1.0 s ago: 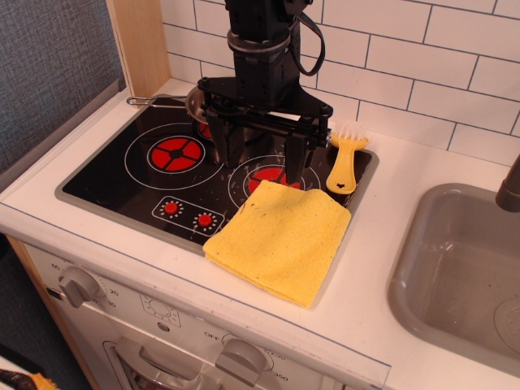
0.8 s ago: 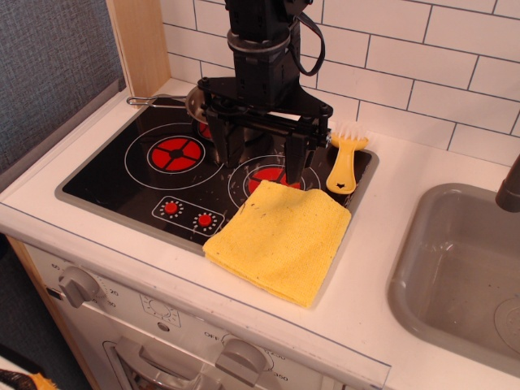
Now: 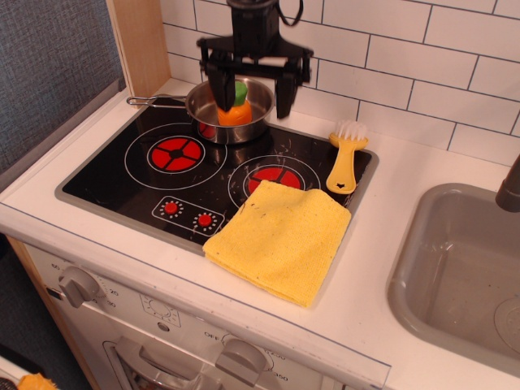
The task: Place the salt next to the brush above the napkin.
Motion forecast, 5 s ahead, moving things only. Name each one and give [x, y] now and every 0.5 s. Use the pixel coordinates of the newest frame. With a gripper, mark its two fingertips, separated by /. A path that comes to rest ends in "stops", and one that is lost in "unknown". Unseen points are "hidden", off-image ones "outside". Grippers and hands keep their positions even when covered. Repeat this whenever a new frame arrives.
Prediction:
orange carrot-shaped salt shaker with green top: [235, 105] [235, 101] [236, 100] [235, 99] [235, 99] [233, 99] [231, 99] [228, 59] [263, 63] [302, 122] [299, 151]
black robot gripper: [225, 110]/[283, 117] [224, 97]/[276, 102] [221, 93]/[271, 98] [212, 94]/[264, 99] [200, 79]/[251, 83] [199, 97]/[246, 102] [209, 108]/[239, 110] [205, 69]/[237, 72] [235, 71]/[271, 75] [274, 128]/[308, 136] [274, 160]/[305, 169]

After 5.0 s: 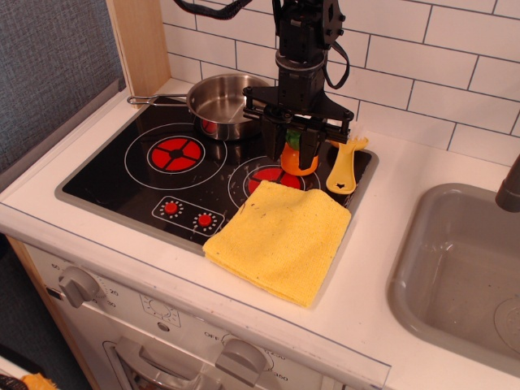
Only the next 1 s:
black robot gripper: [274, 160]/[305, 169] [264, 150]/[309, 161] [246, 100]/[306, 110]

